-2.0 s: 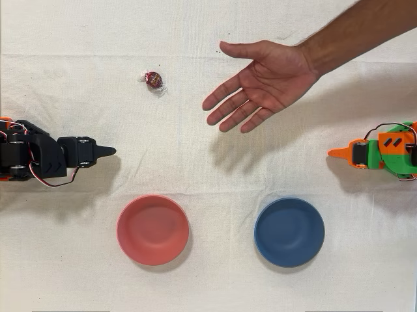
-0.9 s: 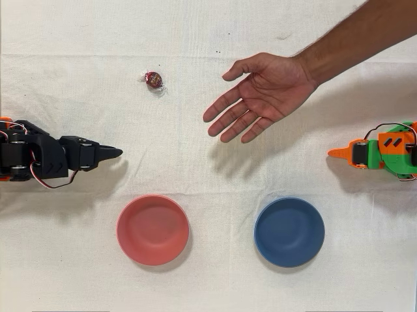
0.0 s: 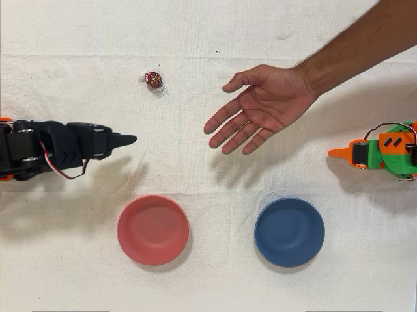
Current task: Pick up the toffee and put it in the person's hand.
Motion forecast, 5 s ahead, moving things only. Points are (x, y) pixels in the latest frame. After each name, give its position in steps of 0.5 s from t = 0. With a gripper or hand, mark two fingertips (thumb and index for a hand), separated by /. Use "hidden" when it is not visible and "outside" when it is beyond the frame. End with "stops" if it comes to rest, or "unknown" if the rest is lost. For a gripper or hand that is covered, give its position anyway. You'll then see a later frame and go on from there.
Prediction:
person's hand: (223, 89)/(206, 131) (218, 98)/(200, 139) (219, 102)/(199, 142) (220, 98)/(201, 139) (221, 96)/(202, 137) (217, 94)/(198, 137) (216, 92)/(201, 138) (219, 94)/(201, 136) (214, 94)/(196, 137) stops
gripper: (122, 136)/(133, 139) (129, 119)/(143, 118) (139, 113)/(154, 110) (143, 101)/(157, 96) (148, 86)/(162, 80) (146, 83)/(160, 76) (145, 84)/(160, 77) (148, 84)/(162, 78) (149, 84)/(162, 79) (150, 81)/(162, 76) (151, 79)/(163, 74)

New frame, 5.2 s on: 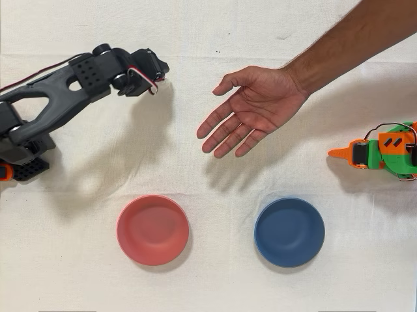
red wrapped toffee: (157, 72) (162, 84) (167, 97) (171, 109) (198, 111) (221, 113) (236, 115) (243, 116) (250, 118) (283, 113) hidden
person's hand: (214, 92)/(198, 136) (212, 83)/(198, 134) (209, 75)/(198, 132) (207, 66)/(197, 131) (205, 68)/(197, 132) (202, 70)/(195, 133) (201, 71)/(195, 134) (202, 70)/(195, 134) (203, 70)/(197, 135) (228, 73)/(228, 136) outside
gripper: (153, 77)/(165, 72) (155, 90)/(167, 86) (156, 106)/(168, 103) (173, 110)/(184, 108) (196, 112)/(208, 111) (221, 113)/(233, 112) (240, 117)/(251, 117) (244, 115)/(255, 116) (245, 115)/(258, 116) (244, 114)/(256, 115) (207, 120)/(215, 121)

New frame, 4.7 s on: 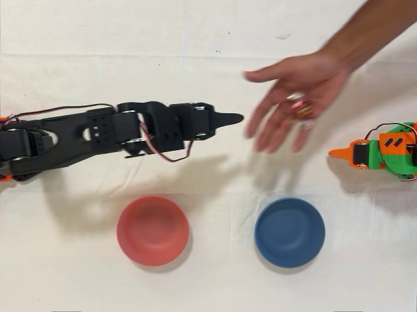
gripper: (232, 116)/(244, 117) (188, 128)/(190, 128) (146, 148)/(147, 148) (124, 149)/(124, 150) (116, 151)/(116, 151) stops

